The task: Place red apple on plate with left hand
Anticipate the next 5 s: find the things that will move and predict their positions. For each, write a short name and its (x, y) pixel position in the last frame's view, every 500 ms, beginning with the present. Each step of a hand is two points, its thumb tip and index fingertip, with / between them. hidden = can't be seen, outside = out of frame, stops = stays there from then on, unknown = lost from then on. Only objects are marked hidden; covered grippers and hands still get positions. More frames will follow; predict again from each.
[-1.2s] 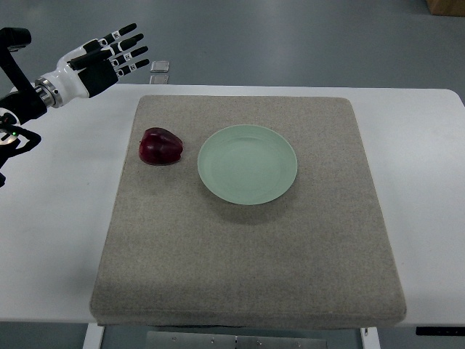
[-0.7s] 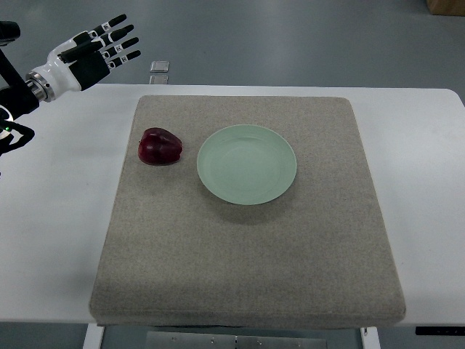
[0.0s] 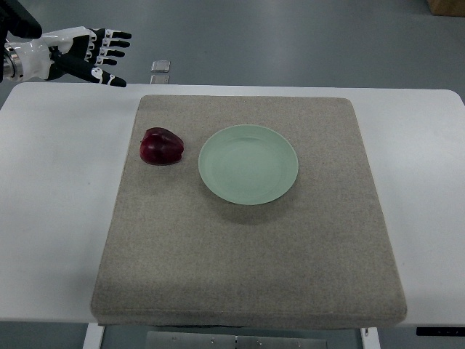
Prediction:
dark red apple: (161, 147) (161, 147) (161, 147) (161, 147) (161, 148) (161, 140) (200, 145) (231, 150) (237, 156) (235, 160) (233, 162)
black and white robot hand: (126, 84)/(132, 36) (133, 112)/(148, 65) (141, 140)/(164, 95) (149, 167)/(180, 124) (154, 172)/(182, 138) (159, 163)/(182, 134) (196, 169)/(221, 139) (227, 172)/(254, 137) (229, 156)/(258, 103) (208, 96)/(223, 40) (165, 39)/(166, 7)

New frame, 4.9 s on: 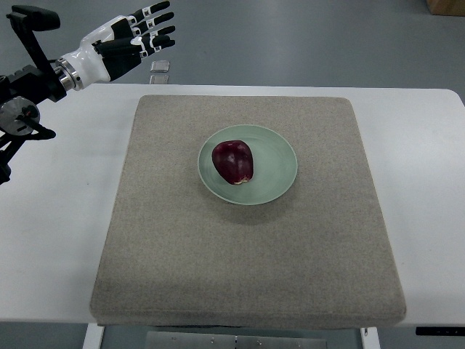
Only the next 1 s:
black and white robot hand: (169, 39)/(169, 4) (152, 39)/(153, 19) (149, 36)/(151, 17)

